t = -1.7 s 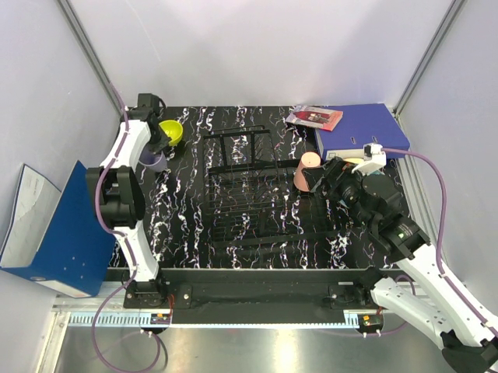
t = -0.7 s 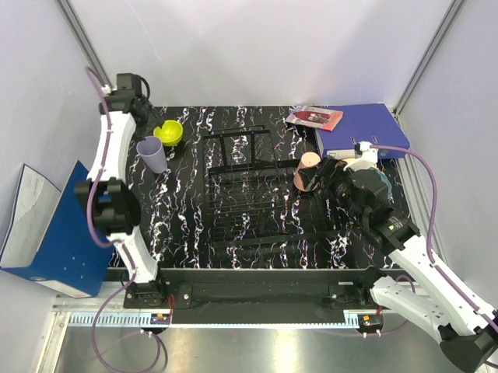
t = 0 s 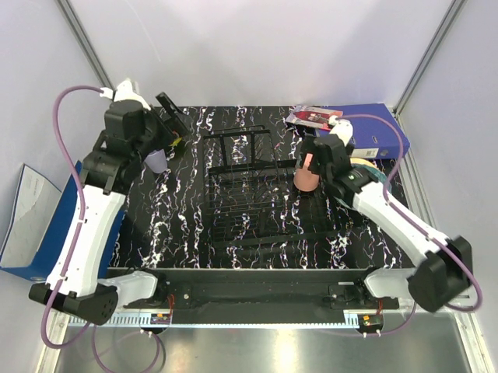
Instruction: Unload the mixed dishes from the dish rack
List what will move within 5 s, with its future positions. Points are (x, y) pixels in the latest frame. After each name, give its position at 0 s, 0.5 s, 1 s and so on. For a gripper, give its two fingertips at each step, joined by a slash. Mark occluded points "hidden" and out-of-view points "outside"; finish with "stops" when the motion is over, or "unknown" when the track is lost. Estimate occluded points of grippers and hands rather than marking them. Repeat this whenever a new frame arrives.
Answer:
large peach cup: (307, 171) (307, 171) (307, 171) (308, 164) (323, 123) (295, 125) (271, 132) (255, 132) (162, 110) (154, 161) (155, 182)
robot's left gripper: (165, 133)/(190, 118) (165, 142)/(191, 129) (171, 148)/(196, 136) (173, 150)/(199, 138) (180, 141)/(203, 130) (222, 123)/(229, 119) (247, 127)/(250, 127) (262, 134)/(262, 134) (180, 105)/(182, 104) (161, 155)/(163, 154) (165, 174)/(167, 173)
robot's right gripper: (303, 156)/(329, 162) (297, 147)/(323, 151) (298, 159)/(323, 162) (304, 161)/(323, 164) (325, 116)/(344, 123) (306, 119)/(309, 129) (290, 120)/(288, 126) (274, 129)/(274, 133) (291, 134)/(304, 139) (301, 145)/(319, 153) (304, 155)/(323, 163)

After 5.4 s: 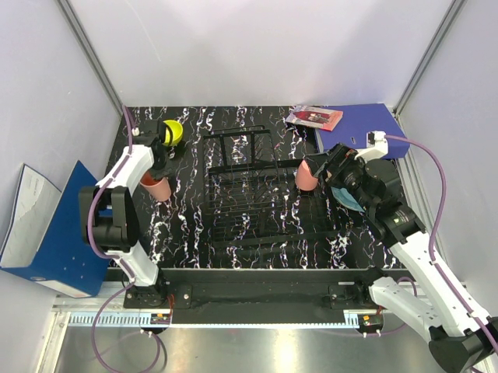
small pink cup: (307, 174) (307, 174) (307, 174) (307, 174) (309, 170) (318, 125) (274, 139) (255, 143) (243, 145) (165, 136) (146, 167)
robot's left gripper: (163, 180)/(167, 178) (154, 171)/(167, 164) (156, 142)/(176, 131) (165, 159)/(185, 150) (169, 160)/(189, 152) (175, 148)/(197, 138) (224, 132)/(229, 132) (246, 143)/(251, 145) (249, 147)/(249, 147) (177, 136)/(179, 136) (152, 166)/(154, 166)
robot's right gripper: (307, 156)/(327, 164) (308, 158)/(329, 166) (307, 169)/(332, 175) (298, 163)/(323, 167) (302, 168)/(320, 171) (317, 118)/(334, 123) (279, 133)/(281, 139) (260, 136)/(260, 140) (256, 140)/(261, 144) (291, 147)/(311, 152) (300, 160)/(322, 166)

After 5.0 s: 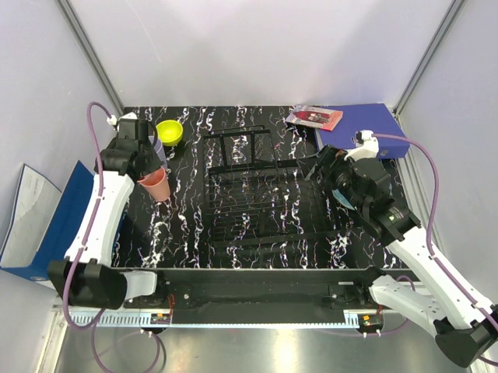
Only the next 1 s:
small pink cup: (146, 167) (152, 176) (154, 179)
robot's left gripper: (152, 166)/(154, 166) (158, 168)/(159, 167) (138, 150)/(164, 136)

